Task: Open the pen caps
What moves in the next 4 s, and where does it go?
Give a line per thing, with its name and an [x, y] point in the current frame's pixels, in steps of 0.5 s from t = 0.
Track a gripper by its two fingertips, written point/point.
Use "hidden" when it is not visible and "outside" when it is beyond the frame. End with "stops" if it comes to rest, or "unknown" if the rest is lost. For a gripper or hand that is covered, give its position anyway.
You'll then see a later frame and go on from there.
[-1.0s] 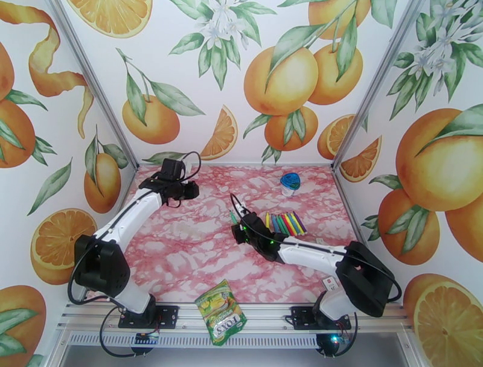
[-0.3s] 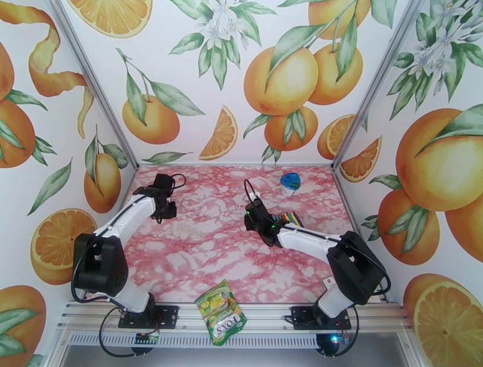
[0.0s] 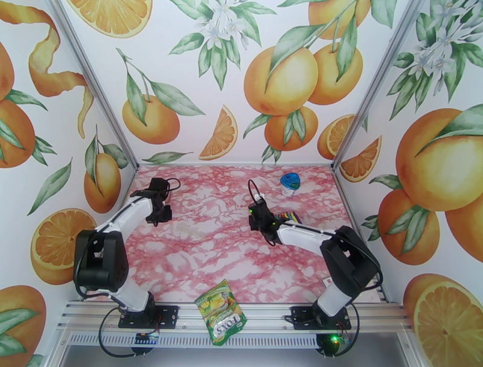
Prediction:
left gripper: [162, 217]/[165, 217] [163, 222]/[166, 222] [164, 226]/[167, 225] [163, 226]/[169, 224] [161, 225]/[169, 223] [153, 219]/[170, 217] [146, 213]/[170, 211] [147, 209]/[174, 209] [152, 207]/[180, 208]
right gripper: [254, 219]/[258, 217] [257, 222]/[261, 221] [259, 224]/[263, 224] [257, 224]/[265, 224] [260, 223]/[269, 223] [273, 218]/[292, 219] [286, 213]/[314, 216] [292, 209]/[322, 213] [294, 205]/[324, 211]

